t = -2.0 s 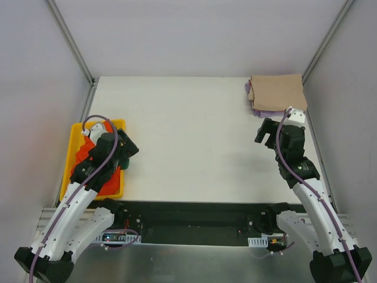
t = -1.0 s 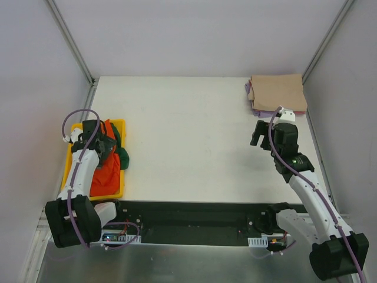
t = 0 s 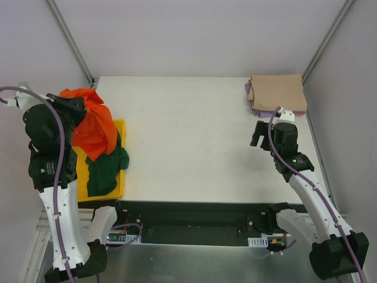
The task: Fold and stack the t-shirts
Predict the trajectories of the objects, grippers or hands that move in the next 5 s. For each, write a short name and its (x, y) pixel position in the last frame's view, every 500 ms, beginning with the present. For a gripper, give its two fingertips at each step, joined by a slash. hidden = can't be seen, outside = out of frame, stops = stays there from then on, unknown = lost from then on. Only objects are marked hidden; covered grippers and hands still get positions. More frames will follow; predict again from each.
orange t-shirt: (90, 124) (173, 102) (209, 140) (208, 145) (208, 145) (209, 146) (211, 147) (212, 148) (210, 147) (203, 146) (186, 146)
robot's left gripper: (81, 97)/(82, 97) (170, 70)/(171, 69) (159, 116)/(176, 113) (149, 140)/(167, 134) (199, 135)/(216, 138) (204, 139)/(213, 141) (205, 141)/(214, 142) (209, 143)/(209, 143) (205, 130)/(205, 130) (175, 133)/(176, 133) (126, 129)/(126, 129)
robot's right gripper: (254, 135)/(275, 138) (260, 136)/(282, 140) (260, 144)/(281, 148) (237, 151)/(256, 153) (250, 152)/(270, 160) (255, 157)/(274, 164) (256, 161)/(276, 168) (257, 161)/(277, 168) (258, 161)/(278, 167) (251, 162)/(271, 167) (246, 160)/(265, 164)

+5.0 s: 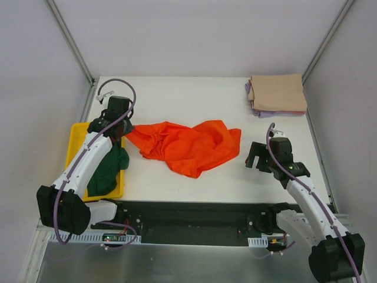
orange t-shirt: (186, 146) (186, 146) (186, 146) (186, 146) (180, 139) (197, 106) (205, 114) (188, 150) (193, 163) stops
robot's left gripper: (126, 128)/(127, 128) (129, 130)/(130, 130) (131, 131)/(131, 131) (131, 131)/(132, 131) (126, 119)/(127, 119) (111, 70)/(111, 69) (61, 64)/(62, 64) (127, 46)/(127, 46) (141, 103)/(159, 104) (142, 114)/(161, 111) (153, 130)/(169, 125)
robot's right gripper: (247, 161)/(266, 165) (202, 162)/(219, 155) (181, 168)/(194, 159) (186, 170)/(188, 168) (217, 131)/(217, 131) (269, 78)/(269, 78) (338, 100)/(338, 100) (286, 87)/(286, 87) (238, 123)/(255, 120) (235, 130)/(254, 129) (231, 141)/(248, 141)

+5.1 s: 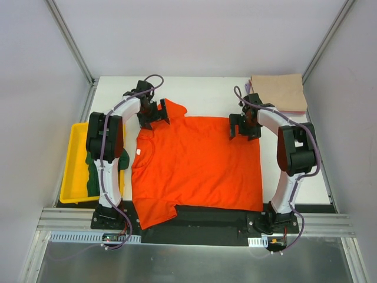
orange t-shirt: (194, 162) (193, 149) (192, 136) (191, 135) (191, 135) (191, 135) (191, 135) (191, 134) (191, 134) (191, 137) (194, 139)
robot's left gripper: (153, 129)/(170, 123) (151, 117)/(166, 109) (152, 106)/(166, 97) (149, 101)/(163, 92) (155, 148)/(174, 146) (143, 191)/(156, 187) (144, 195)/(147, 194) (149, 188)/(149, 188) (152, 183)/(153, 183) (154, 185)/(155, 185) (156, 184)/(156, 184)
robot's right gripper: (231, 139)/(248, 140) (229, 125)/(245, 126) (229, 113)/(244, 114) (232, 113)/(248, 114) (242, 143)/(260, 146) (247, 149)/(266, 152) (247, 151)/(266, 154) (246, 164)/(262, 172) (252, 171)/(256, 174) (256, 175)/(256, 175) (258, 179)/(258, 179)

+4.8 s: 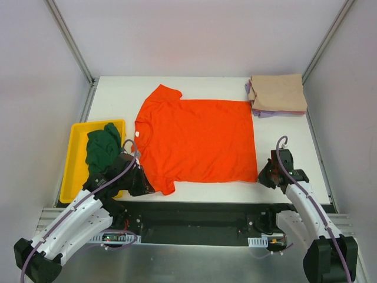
orange t-shirt: (192, 140) (196, 138) (194, 130) (193, 128) (193, 126) (193, 126) (194, 130) (198, 151) (199, 162) stops
robot's left gripper: (154, 191)/(154, 190) (161, 165)/(162, 165) (154, 137)/(154, 137) (154, 120)/(154, 120) (156, 117)/(157, 117) (147, 114)/(165, 109) (154, 141)/(170, 133) (155, 168)/(172, 160) (153, 180)/(169, 172) (152, 154)/(170, 148) (152, 101)/(169, 97)
robot's right gripper: (258, 180)/(258, 180) (257, 169)/(257, 169) (257, 145)/(257, 145) (255, 132)/(255, 132) (257, 131)/(257, 131) (249, 125)/(265, 135) (228, 139)/(244, 146) (234, 161)/(251, 168) (241, 179)/(258, 189) (248, 163)/(267, 171) (262, 142)/(281, 152)

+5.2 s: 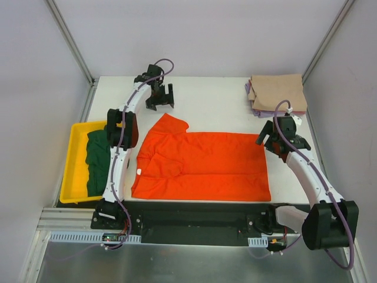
orange t-shirt: (200, 165) (200, 165) (200, 164) (200, 164) (200, 164) (200, 164) (200, 164) (200, 165) (201, 167) (202, 170) (201, 174)
robot's left gripper: (157, 109)/(173, 106) (162, 115)/(171, 114) (164, 117)/(171, 116) (168, 115)/(168, 115) (172, 115)/(172, 115) (174, 115)/(174, 115) (174, 113)/(175, 113) (174, 118)/(174, 118) (170, 136)/(170, 136) (162, 144)/(162, 144) (154, 157)/(155, 157)
robot's right gripper: (262, 141)/(280, 151) (261, 142)/(279, 152) (260, 146)/(278, 155) (260, 148)/(278, 157) (260, 131)/(271, 138) (261, 132)/(267, 136) (265, 137)/(265, 137) (264, 136)/(264, 136) (261, 144)/(261, 144) (264, 148)/(264, 148) (266, 159)/(266, 159)

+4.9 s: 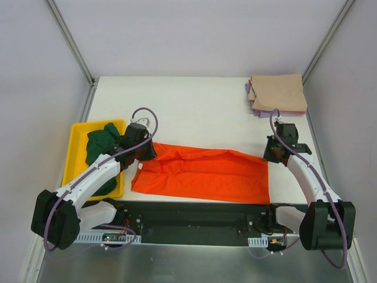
orange t-shirt: (201, 173) (201, 175) (201, 175) (201, 175) (201, 175) (201, 172) (202, 157) (202, 150) stops
robot's left gripper: (156, 154)/(156, 154) (150, 163)/(153, 162) (151, 154)/(169, 149) (169, 167)/(186, 165) (165, 177)/(182, 177) (161, 164)/(177, 153) (178, 122)/(190, 110) (206, 98)/(215, 87) (206, 93)/(217, 84) (193, 99)/(209, 96) (170, 192)/(187, 192)
robot's right gripper: (266, 158)/(266, 158) (266, 161)/(273, 163) (259, 156)/(278, 163) (254, 159)/(272, 165) (251, 160)/(269, 166) (235, 160)/(250, 166) (224, 164)/(238, 169) (196, 185)/(210, 184) (196, 176)/(212, 175) (211, 176)/(227, 173) (218, 197)/(236, 199)

